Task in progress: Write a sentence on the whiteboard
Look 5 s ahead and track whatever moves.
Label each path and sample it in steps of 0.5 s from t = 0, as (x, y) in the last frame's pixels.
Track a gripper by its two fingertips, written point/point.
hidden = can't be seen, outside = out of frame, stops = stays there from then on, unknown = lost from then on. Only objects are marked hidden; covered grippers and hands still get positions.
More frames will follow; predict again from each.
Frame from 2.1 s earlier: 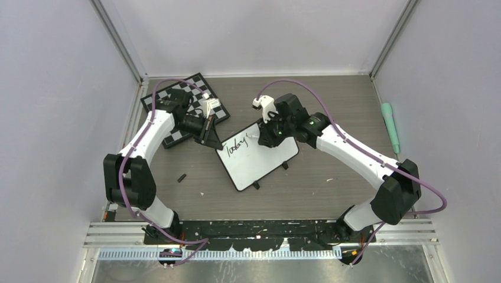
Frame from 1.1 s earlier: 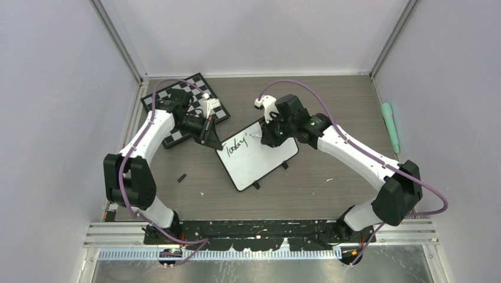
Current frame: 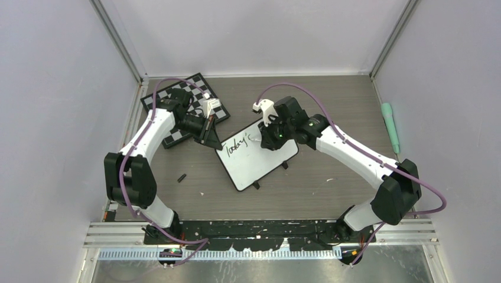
white marker pen: (262, 141) (264, 142) (265, 142) (266, 142) (268, 142) (270, 139) (272, 138) (274, 135) (273, 130) (274, 126) (274, 124)
robot's left gripper: (222, 148)/(223, 148) (222, 148)/(223, 148) (222, 148)/(223, 148) (222, 148)/(223, 148) (222, 144)/(223, 144) (221, 142)/(224, 144) (223, 140)/(224, 141) stops
robot's right gripper: (263, 145)/(265, 143) (266, 145)/(268, 143) (265, 148)/(266, 146) (262, 150)/(263, 148) (269, 147)/(270, 145) (271, 144)/(273, 143) (273, 144)/(274, 142) (275, 140)/(276, 139) (274, 134)/(276, 132) (275, 131)/(277, 129) (274, 128)/(276, 127)

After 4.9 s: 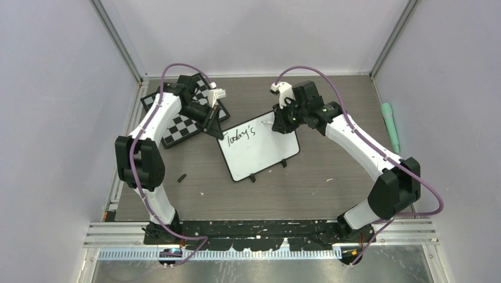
white marker pen: (274, 124) (273, 125) (275, 132) (273, 134) (273, 131) (276, 129) (276, 129) (277, 128) stops
robot's right gripper: (274, 129)/(276, 127) (273, 130)/(275, 128) (275, 136)/(277, 135) (273, 139)/(275, 138) (273, 135)/(275, 134) (275, 134)/(277, 132) (276, 133)/(278, 132) (277, 132)/(279, 131) (277, 134)/(279, 133) (281, 134)/(283, 133) (280, 129)/(282, 127)

